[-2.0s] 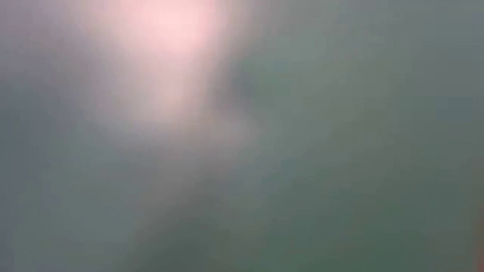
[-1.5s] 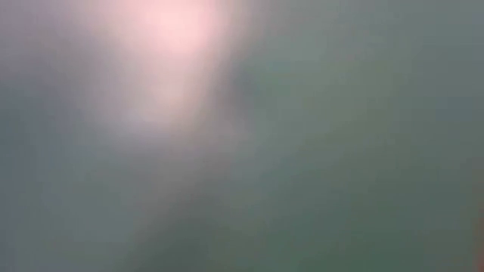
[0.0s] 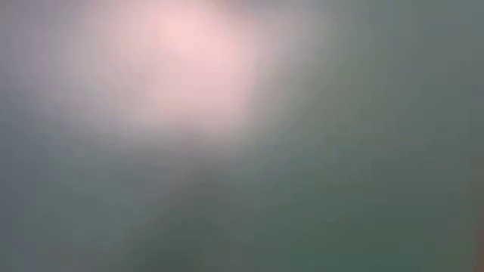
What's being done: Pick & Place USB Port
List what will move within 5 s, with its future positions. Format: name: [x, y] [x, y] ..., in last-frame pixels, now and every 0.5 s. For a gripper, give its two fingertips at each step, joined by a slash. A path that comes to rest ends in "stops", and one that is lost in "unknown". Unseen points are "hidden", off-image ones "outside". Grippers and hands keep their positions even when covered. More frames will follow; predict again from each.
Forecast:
green plastic bin: [239, 136] [239, 136] [144, 133] stops

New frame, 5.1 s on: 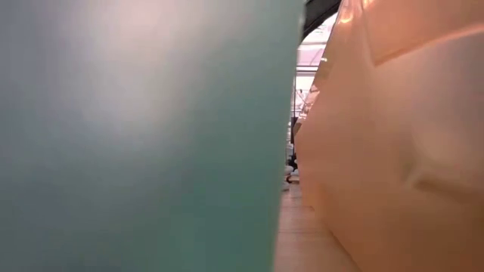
coiled white cable: [271, 177] [280, 178] [288, 179] stops

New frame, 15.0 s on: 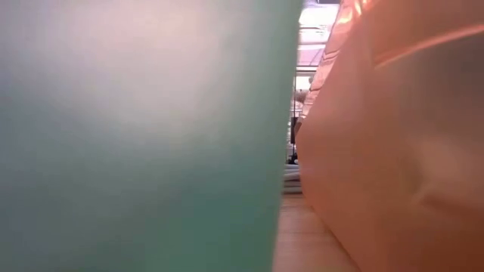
orange plastic bin: [402, 138] [413, 141] [414, 141] [410, 140] [408, 140] [405, 139] [404, 139] stops
black robot gripper: outside [393, 140]/[412, 140] [393, 140]/[412, 140] [393, 140]/[412, 140] [390, 140]/[409, 140] [397, 137]/[419, 137] [407, 135]/[430, 135] [418, 134]/[441, 134] [429, 132]/[452, 132] [430, 131]/[453, 131] [427, 128]/[450, 128]

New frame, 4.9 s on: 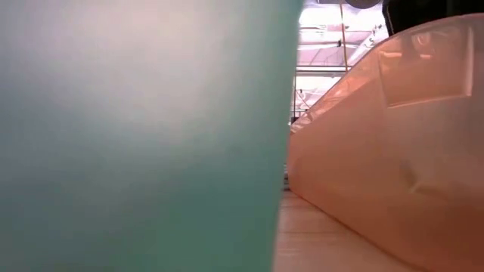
orange plastic bin: [402, 142] [402, 142] [412, 140] stops
black robot gripper: [427, 128]/[450, 128] outside outside outside outside [194, 72]/[209, 76] [181, 53]/[197, 57] [174, 42]/[189, 45] stops

